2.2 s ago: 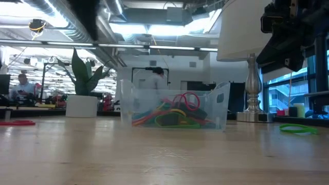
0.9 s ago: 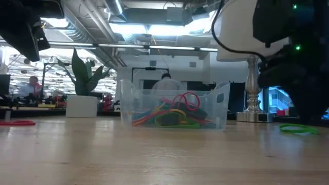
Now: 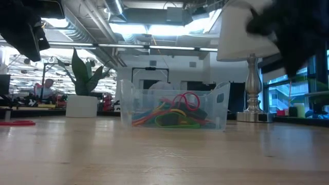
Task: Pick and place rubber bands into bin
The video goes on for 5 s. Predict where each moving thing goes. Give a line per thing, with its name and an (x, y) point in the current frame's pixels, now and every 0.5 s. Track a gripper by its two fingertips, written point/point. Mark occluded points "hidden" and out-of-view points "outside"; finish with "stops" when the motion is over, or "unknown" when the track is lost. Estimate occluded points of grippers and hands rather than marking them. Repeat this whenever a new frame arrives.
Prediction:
green rubber band: (304, 82) (194, 40) (201, 83) (204, 106) (205, 110) (205, 114) stops
robot's left gripper: (36, 61)/(36, 60) (44, 61)/(44, 61) (43, 61)/(43, 61) (46, 61)/(46, 61) (50, 61)/(50, 60) (34, 45)/(34, 45) outside outside outside outside outside
robot's right gripper: (294, 84)/(295, 84) (208, 36)/(208, 36) (194, 86)/(194, 86) (200, 96)/(201, 96) (205, 93)/(211, 94) (205, 60)/(209, 61) (266, 23)/(266, 27) (288, 60)/(287, 63) stops

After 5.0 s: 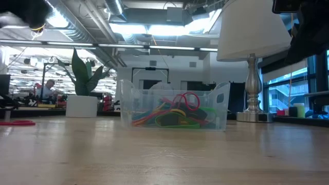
wide black rubber band: (36, 18) (124, 37) (145, 87) (139, 103) stops
red rubber band: (15, 123) (15, 123) (15, 123) (15, 123) (15, 123) (15, 123) (15, 123) (15, 123) (18, 122) (22, 121) (86, 76)
robot's left gripper: outside (147, 33)/(147, 33) (148, 91)/(148, 91) (152, 92)/(150, 91) (135, 63)/(134, 63) (82, 54)/(84, 54) (39, 85)/(48, 86) (30, 101)/(34, 102) (20, 121)/(20, 125) (28, 121)/(28, 121) (90, 61)/(90, 61)
robot's right gripper: (288, 62)/(287, 64) (275, 60)/(275, 62) (263, 57)/(264, 59) (251, 57)/(252, 59) (251, 57)/(252, 59) (250, 58)/(250, 60) (244, 60)/(245, 62) (243, 59)/(244, 61) (241, 57)/(242, 59) stops

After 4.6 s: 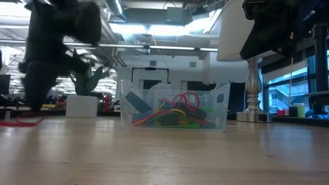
red rubber band: (23, 121) (102, 65) (163, 7) (179, 82) (182, 89) (184, 95) (186, 101) stops
robot's left gripper: (35, 115)/(35, 115) (101, 47)/(101, 47) outside (172, 70)/(172, 70) (169, 77)/(171, 74) (133, 54)/(133, 53) (98, 40)/(98, 40) (87, 39)/(87, 39) (82, 39)/(82, 39) (84, 41)/(84, 41) (84, 41)/(84, 41)
robot's right gripper: (241, 56)/(242, 58) (241, 56)/(241, 58) (240, 56)/(241, 58) (240, 55)/(241, 57) (239, 54)/(240, 56) (237, 55)/(238, 57) (229, 59)/(230, 60) (224, 62)/(225, 63) (225, 62)/(225, 62) (230, 56)/(230, 56) (244, 45)/(244, 45)

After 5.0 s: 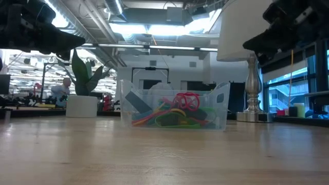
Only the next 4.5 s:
robot's right gripper: (244, 45)/(244, 45) (260, 24)/(260, 24) (269, 29)/(269, 29) (262, 44)/(262, 44) stops

